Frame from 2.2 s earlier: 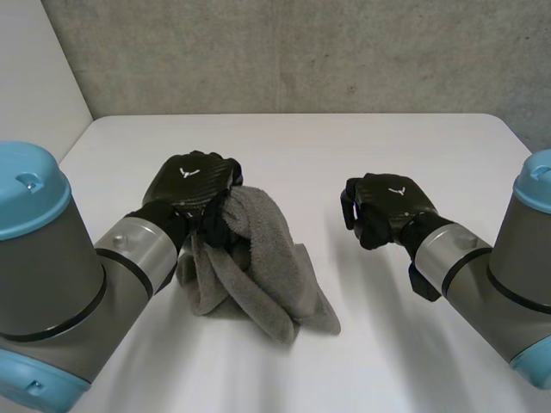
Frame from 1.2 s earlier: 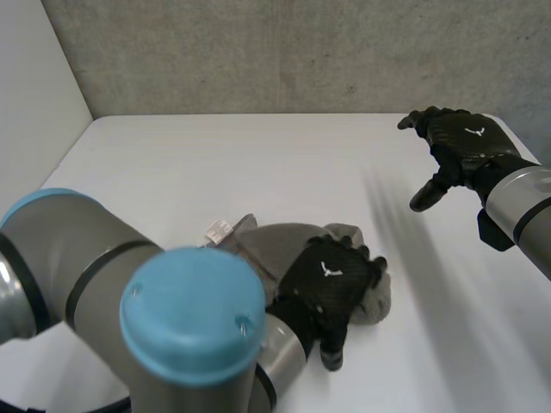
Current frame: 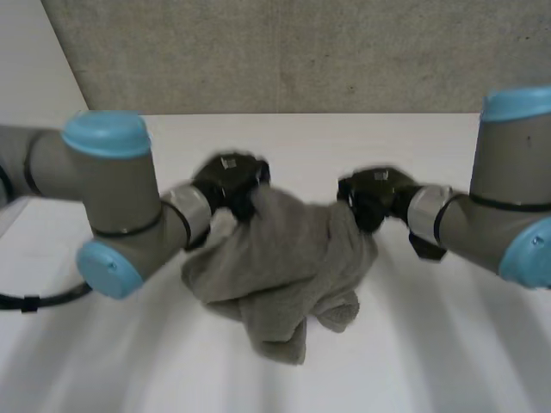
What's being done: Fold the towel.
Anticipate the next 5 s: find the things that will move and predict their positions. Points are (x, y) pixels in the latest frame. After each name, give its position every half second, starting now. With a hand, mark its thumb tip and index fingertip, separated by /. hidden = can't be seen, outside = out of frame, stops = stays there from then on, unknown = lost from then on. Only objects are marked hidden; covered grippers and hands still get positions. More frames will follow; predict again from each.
gray towel: (280, 266) (279, 226) (276, 198) (269, 216) (258, 228) (246, 173) (266, 183) (288, 224) (297, 219) stops
left robot hand: (246, 218)/(264, 191) (211, 249)/(229, 220) (182, 279)/(201, 244) (175, 301)/(201, 250) (150, 284)/(173, 235) (138, 182)/(157, 142) (145, 175)/(160, 142) (138, 243)/(153, 211) (121, 226)/(137, 190) (121, 229)/(136, 194) (126, 237)/(141, 203)
right robot hand: (364, 226)/(344, 209) (365, 251)/(341, 226) (355, 266)/(327, 234) (304, 245)/(269, 205) (272, 242)/(246, 213) (316, 131)/(297, 109) (329, 195)/(306, 169) (340, 276)/(302, 214) (391, 251)/(362, 193) (428, 278)/(414, 244) (425, 279)/(404, 235)

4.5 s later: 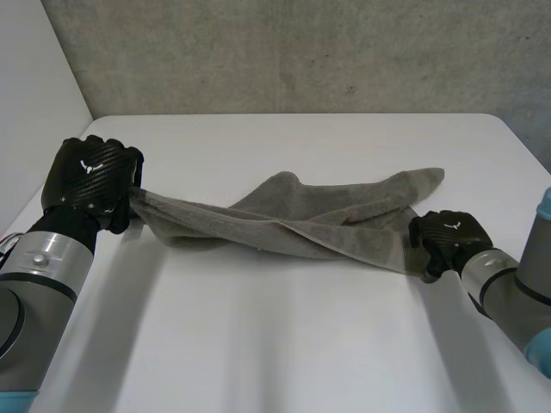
gray towel: (297, 219) (296, 223) (294, 219) (294, 219) (294, 218) (294, 219) (302, 226) (310, 233) (307, 236) (308, 237) (313, 228)
left robot hand: (121, 229)/(136, 194) (126, 237)/(141, 203) (129, 241)/(144, 208) (130, 242)/(145, 208) (130, 243)/(146, 209) (131, 240)/(146, 207) (134, 229)/(148, 196) (137, 217)/(151, 185) (143, 226)/(157, 197) (146, 234)/(160, 202) (144, 222)/(158, 189)
right robot hand: (428, 278)/(414, 244) (425, 279)/(404, 235) (425, 258)/(407, 228) (424, 255)/(408, 226) (424, 251)/(410, 226) (427, 240)/(413, 222) (434, 238)/(417, 220) (442, 235)/(421, 217) (419, 274)/(393, 232) (443, 284)/(404, 231) (449, 230)/(419, 190)

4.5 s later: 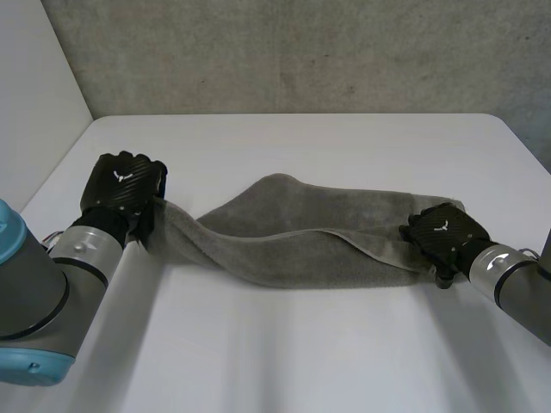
gray towel: (308, 237) (313, 228) (319, 219) (274, 127) (303, 201) (292, 141) (282, 81) (278, 166) (307, 224) (303, 261) (308, 244)
left robot hand: (146, 234)/(160, 202) (144, 222)/(158, 189) (141, 211)/(156, 176) (120, 94)/(133, 65) (96, 202)/(115, 163) outside outside (113, 263)/(130, 232) (83, 244)/(105, 200) (153, 230)/(169, 206) (171, 221)/(187, 176)
right robot hand: (443, 284)/(404, 231) (449, 230)/(419, 190) (456, 176)/(435, 148) (461, 75)/(443, 45) (531, 180)/(505, 141) outside outside (479, 233)/(450, 196) (546, 200)/(515, 160) (475, 232)/(453, 206) (455, 219)/(438, 176)

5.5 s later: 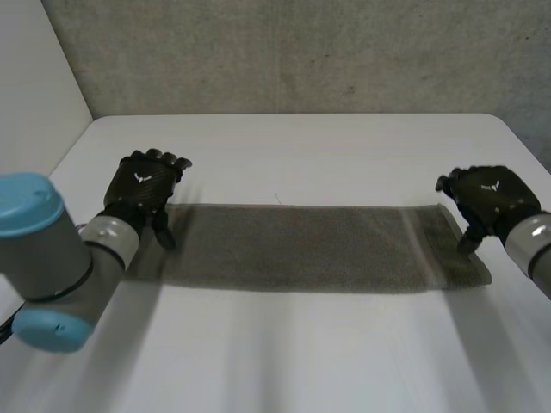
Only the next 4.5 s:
gray towel: (305, 248) (301, 245) (400, 262) (376, 260) (351, 257) (339, 257) (329, 258) (301, 254) (303, 256) (306, 257)
left robot hand: (170, 247)/(189, 163) (172, 262)/(193, 176) (166, 247)/(185, 157) (222, 256)/(249, 168) (279, 266)/(314, 178) (300, 272)/(334, 186) (266, 276)/(287, 191) (187, 246)/(194, 153) (223, 223)/(226, 128) (279, 297)/(288, 220)
right robot hand: (464, 250)/(439, 187) (473, 277)/(458, 250) outside outside (421, 316)/(392, 255) (417, 302)/(393, 256) (403, 271)/(379, 227) (251, 286)/(235, 271) (342, 247)/(315, 169) (350, 280)/(335, 213)

